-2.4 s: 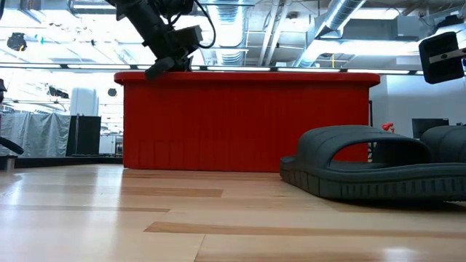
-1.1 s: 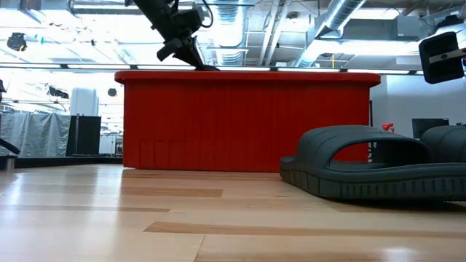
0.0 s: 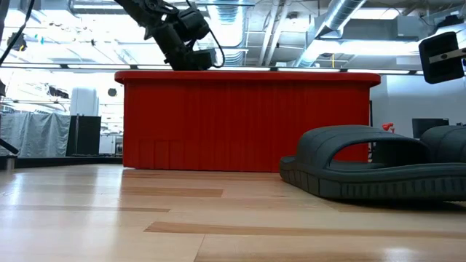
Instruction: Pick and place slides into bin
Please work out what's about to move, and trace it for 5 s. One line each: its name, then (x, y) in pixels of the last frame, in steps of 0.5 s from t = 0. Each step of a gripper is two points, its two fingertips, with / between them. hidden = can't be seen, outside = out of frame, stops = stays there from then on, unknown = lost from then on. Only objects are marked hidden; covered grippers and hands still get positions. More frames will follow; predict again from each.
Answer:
robot's left gripper: (209, 101)/(209, 101) (209, 101)/(209, 101) (208, 101)/(207, 103) (205, 103)/(202, 106) (202, 104)/(199, 108) (203, 98)/(201, 103) (217, 57)/(217, 62) (221, 10)/(224, 10) outside outside (139, 2)/outside

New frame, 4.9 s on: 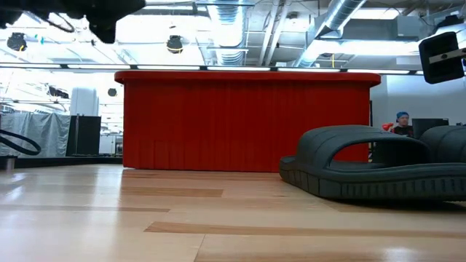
robot's left gripper: outside (118, 31)/(109, 19) (111, 30)/(102, 21) (99, 35)/(87, 29) (103, 35)/(92, 31) (121, 38)/(114, 35) (117, 51)/(106, 44) (116, 52)/(105, 45) stops
robot's right gripper: outside outside outside outside outside outside outside (438, 9)/(436, 11) (413, 44)/(411, 44) (455, 84)/(449, 86) (439, 128)/(426, 127)

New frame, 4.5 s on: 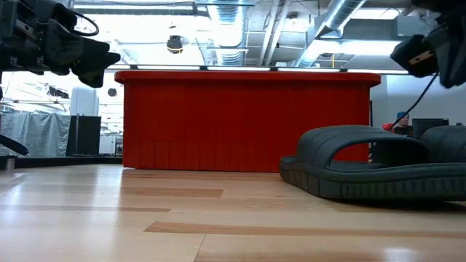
black slide sandal: (440, 154) (440, 154) (440, 154) (438, 155) (436, 154) (444, 150) (448, 129) (440, 76) (420, 27) (368, 14) (315, 1)
robot's right gripper: (455, 84)/(449, 86) (439, 128)/(426, 127) (414, 163)/(406, 157) (409, 179)/(401, 173) (410, 176)/(410, 176) (438, 149)/(438, 149) (437, 106)/(437, 106) (415, 24)/(415, 24) outside outside outside

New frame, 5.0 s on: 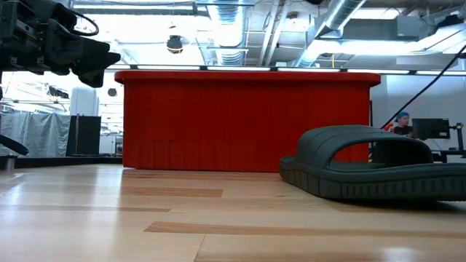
black slide sandal: (315, 1) (296, 31) (295, 89) hidden hidden hidden hidden hidden hidden hidden hidden
robot's right gripper: outside (303, 6)/(303, 6) (301, 66)/(301, 66) (303, 87)/(303, 87) (306, 88)/(306, 88) (305, 96)/(305, 96) (307, 107)/(307, 107) (308, 111)/(308, 111) (308, 111)/(307, 111) (299, 104)/(299, 104) (282, 74)/(281, 74)

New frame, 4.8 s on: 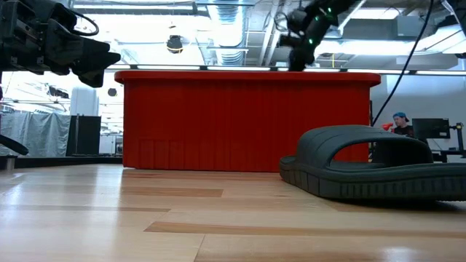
black slide sandal: (377, 165) (377, 165) (377, 165) (377, 165) (377, 165) (377, 165) (377, 165) (376, 162) (373, 157) (378, 158) (387, 165)
robot's right gripper: (284, 83)/(283, 82) (285, 63)/(283, 64) (303, 64)/(301, 67) (305, 63)/(301, 67) (297, 110)/(294, 110) (295, 139)/(294, 137) (296, 150)/(295, 147) (298, 153)/(296, 150) (304, 184)/(301, 178) (306, 183)/(305, 183) (318, 168)/(318, 168)

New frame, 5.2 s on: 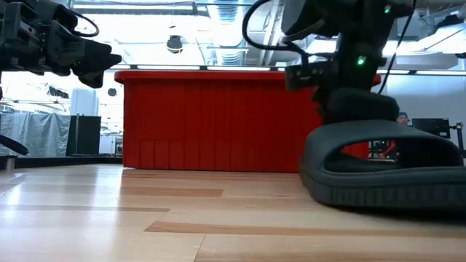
black slide sandal: (390, 167) (363, 149) (295, 58) (248, 6) (256, 7) (262, 24) (265, 37) hidden hidden hidden hidden
robot's right gripper: (325, 159)/(325, 159) (304, 97)/(304, 97) (286, 4)/(286, 4) outside outside outside (278, 24)/(278, 24) (271, 63)/(271, 63) (270, 75)/(270, 75) (268, 82)/(268, 82) (268, 82)/(268, 82)

